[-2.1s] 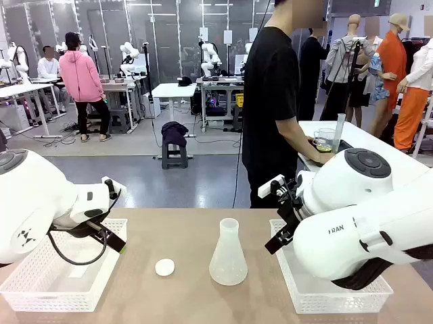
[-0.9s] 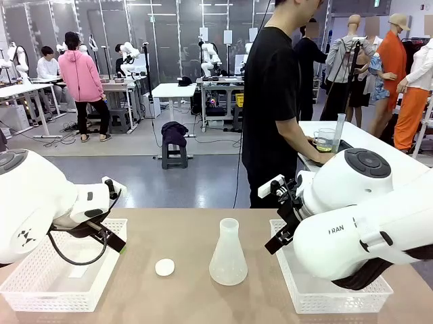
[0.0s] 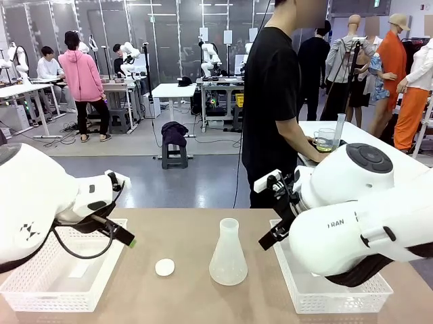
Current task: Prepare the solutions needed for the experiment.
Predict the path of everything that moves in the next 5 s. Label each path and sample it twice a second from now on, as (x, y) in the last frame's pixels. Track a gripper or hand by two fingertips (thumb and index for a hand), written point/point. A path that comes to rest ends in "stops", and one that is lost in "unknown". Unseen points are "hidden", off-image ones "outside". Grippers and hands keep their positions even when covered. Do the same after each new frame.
plastic graduated cylinder: (338, 134) (338, 134) (338, 134) (336, 133) (307, 133) (261, 133) (223, 140) (185, 148) (190, 164) (190, 171) (173, 179)
clear measuring beaker with handle: (325, 140) (325, 140) (325, 140) (325, 140) (310, 141) (286, 142) (260, 148) (234, 155) (238, 175) (241, 186) (233, 190)
hand on the left: (332, 155)/(338, 160) (321, 151)/(328, 158) (327, 150)/(332, 156) (334, 143)/(336, 149) (308, 139)/(310, 145) (262, 140)/(265, 146) (225, 146)/(225, 153) (191, 154)/(187, 161) (196, 169)/(191, 180) (196, 178)/(190, 189) (180, 187)/(175, 198)
hand on the right: (311, 140)/(316, 142) (311, 138)/(315, 141) (311, 134)/(317, 132) (315, 132)/(321, 129) (305, 130)/(312, 129) (286, 127)/(294, 131) (263, 132)/(272, 137) (237, 138)/(248, 144) (244, 155)/(254, 162) (247, 164)/(258, 172) (236, 167)/(249, 174)
robot's left gripper: (132, 247)/(110, 233) (148, 218)/(128, 219) (133, 196)/(121, 217) (110, 188)/(109, 220) (105, 182)/(107, 216) stops
robot's right gripper: (288, 229)/(265, 246) (275, 216)/(249, 221) (283, 216)/(264, 199) (296, 218)/(287, 193) (308, 220)/(306, 190) (310, 223)/(306, 194) (313, 228)/(306, 205) (323, 226)/(315, 227) (320, 215)/(315, 227) (321, 214)/(312, 228) (321, 214)/(312, 229)

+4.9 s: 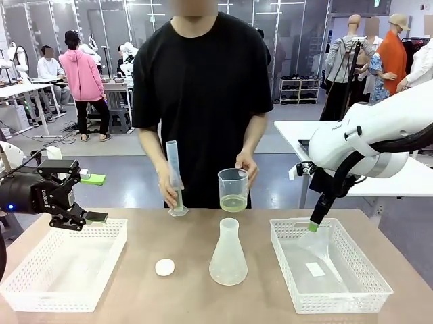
translucent plastic funnel: (319, 248) (319, 248) (319, 248) (319, 248) (319, 248) (319, 248) (319, 248) (319, 248) (318, 246) (317, 231) (312, 201)
plastic graduated cylinder: (175, 179) (166, 181) (170, 182) (176, 182) (181, 184) (185, 184) stops
hand on the left: (182, 186)/(177, 198) (174, 189)/(169, 199) (178, 188)/(173, 200) (185, 186)/(179, 200) (190, 188)/(184, 199) (194, 188)/(187, 198) (194, 186)/(189, 197) stops
robot's right gripper: (321, 214)/(312, 229) (322, 212)/(318, 230) (315, 209)/(323, 228) (318, 216)/(330, 234) (314, 223)/(328, 238) (315, 231)/(331, 242) (317, 238)/(331, 246) (321, 242)/(326, 245) (323, 243)/(324, 244) (323, 230)/(324, 231) (319, 201)/(320, 202)

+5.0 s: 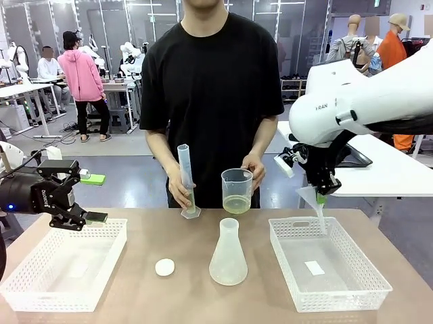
translucent plastic funnel: (312, 201) (312, 181) (309, 177) (303, 177) (298, 176) (250, 172) (227, 177) (227, 182) (230, 186) (231, 193) (230, 201)
robot's right gripper: (319, 201)/(320, 202) (321, 181)/(322, 183) (326, 180)/(327, 182) (324, 180)/(325, 182) (306, 180)/(307, 182) (257, 174)/(258, 176) (234, 186)/(235, 189) (231, 188)/(233, 190) (237, 191)/(239, 194) (239, 199)/(240, 201) (236, 206)/(238, 208)

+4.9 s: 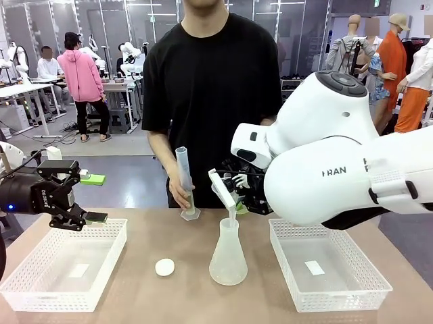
translucent plastic funnel: (230, 200) (228, 205) (228, 209) (228, 212) stops
clear measuring beaker with handle: (238, 192) (237, 192) (237, 192) (237, 191) (238, 191) (239, 191) (242, 189) (248, 188) (253, 179) (256, 176) (256, 176)
hand on the left: (194, 188)/(189, 197) (194, 187)/(188, 197) (194, 186)/(189, 197) (194, 186)/(189, 196) (194, 186)/(189, 196) (195, 186)/(190, 196) (194, 186)/(188, 197) (191, 186)/(185, 198) (184, 176)/(180, 190) (184, 174)/(182, 187) (184, 172)/(182, 185)
robot's right gripper: (237, 205)/(238, 207) (234, 210)/(235, 212) (233, 215)/(234, 217) (235, 218)/(236, 220) (231, 219)/(235, 226) (228, 212)/(240, 235) (229, 208)/(244, 238) (239, 188)/(256, 219) (245, 179)/(262, 211) stops

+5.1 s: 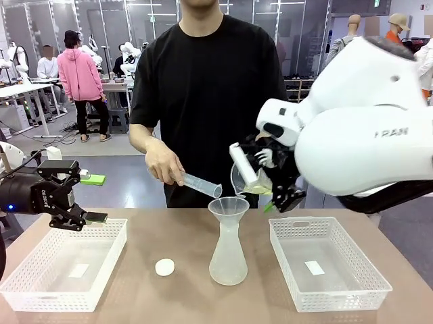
plastic graduated cylinder: (190, 180) (187, 177) (187, 175) (189, 172) (190, 168) (188, 169) (185, 170) (181, 172) (176, 173) (173, 178) (174, 178)
clear measuring beaker with handle: (256, 176) (256, 178) (256, 178) (254, 178) (250, 178) (251, 172) (253, 166) (251, 171) (248, 183) (244, 186) (244, 182)
hand on the left: (183, 171)/(182, 185) (184, 169)/(182, 183) (183, 166)/(181, 181) (185, 162)/(183, 178) (188, 158)/(184, 174) (186, 161)/(183, 177) (184, 164)/(182, 180) (183, 169)/(179, 182) (183, 176)/(176, 183) (181, 181)/(174, 188) (181, 180)/(176, 187)
hand on the right: outside (243, 157)/(254, 158) (240, 158)/(252, 159) (233, 160)/(244, 160) (226, 163)/(233, 161) (239, 151)/(245, 153) (252, 139)/(256, 144) (255, 143)/(261, 150) (251, 159)/(261, 166) (245, 163)/(257, 168) (245, 160)/(256, 165)
robot's right gripper: (250, 177)/(265, 209) (300, 171)/(309, 201) (335, 181)/(330, 191) (347, 214)/(328, 201) (327, 215)/(313, 190) (309, 204)/(301, 176) (314, 204)/(305, 176) (314, 204)/(305, 177) (314, 205)/(305, 177) (314, 205)/(305, 177) (299, 197)/(294, 178)

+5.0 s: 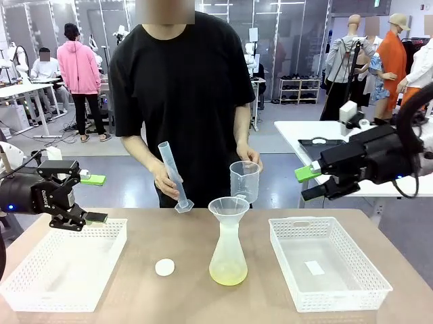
plastic graduated cylinder: (174, 178) (206, 170) (245, 187) (285, 210) (294, 216) stops
clear measuring beaker with handle: (244, 182) (279, 183) (302, 204) (322, 230) (325, 235) stops
hand on the left: (181, 180)/(176, 187) (210, 174)/(210, 184) (246, 190)/(248, 203) (283, 211)/(285, 227) (242, 113)/(245, 116) (181, 23)/(175, 14) (174, 43)/(166, 35) (176, 111)/(169, 110) (164, 194)/(161, 204) (163, 211)/(160, 223) (164, 211)/(161, 223)
hand on the right: (245, 160)/(256, 165) (275, 161)/(286, 163) (298, 180)/(310, 183) (319, 205)/(333, 210) (294, 200)/(303, 208) (256, 201)/(259, 211) (250, 202)/(254, 211) (252, 203)/(256, 212) (257, 205)/(261, 215) (259, 206)/(263, 217) (260, 207)/(265, 217)
robot's right gripper: (299, 197)/(294, 178) (272, 200)/(271, 202) (273, 199)/(271, 204) (265, 194)/(263, 210) (262, 191)/(255, 206) (262, 186)/(248, 197) (260, 186)/(240, 193) (260, 186)/(240, 192) (266, 194)/(241, 198) (263, 207)/(236, 208) (260, 208)/(232, 206)

